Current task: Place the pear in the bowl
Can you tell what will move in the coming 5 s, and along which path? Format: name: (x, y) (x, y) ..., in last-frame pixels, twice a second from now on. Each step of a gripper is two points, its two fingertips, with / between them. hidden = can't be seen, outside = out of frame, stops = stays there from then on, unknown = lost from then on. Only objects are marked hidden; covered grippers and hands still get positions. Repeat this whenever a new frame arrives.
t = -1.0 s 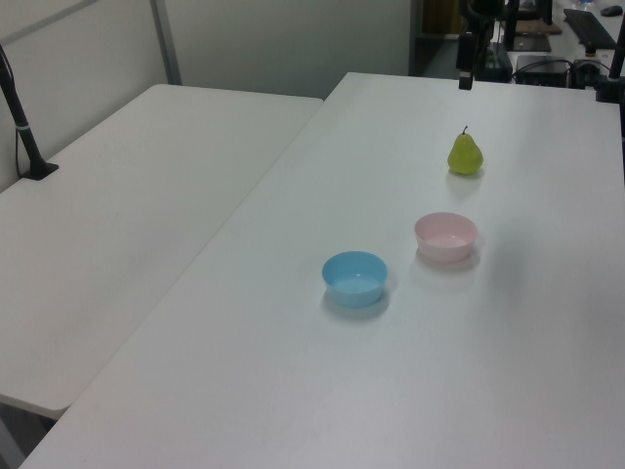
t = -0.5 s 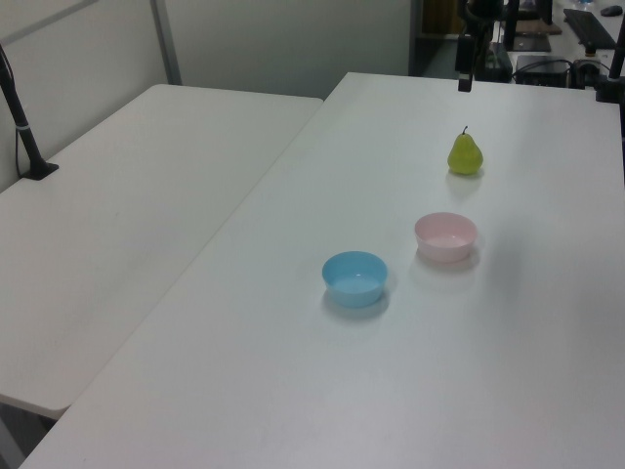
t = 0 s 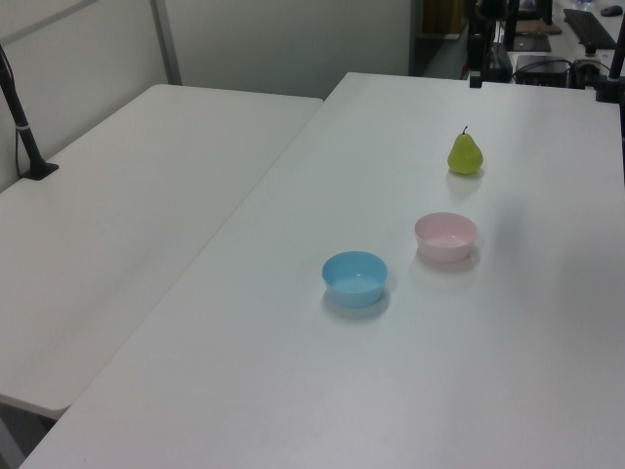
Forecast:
green pear: (465, 156) (465, 156) (465, 156) (465, 156) (464, 153) (456, 148) (443, 179) (444, 209) (442, 228) stops
gripper: (483, 68)/(475, 88) (482, 82)/(475, 100) (473, 119)/(465, 137) (469, 141)/(462, 159) (464, 147)/(459, 159) (454, 139)/(450, 153) (441, 172)/(435, 188) (443, 203)/(438, 220) (440, 216)/(433, 237) (436, 182)/(426, 209) (461, 98)/(448, 121)

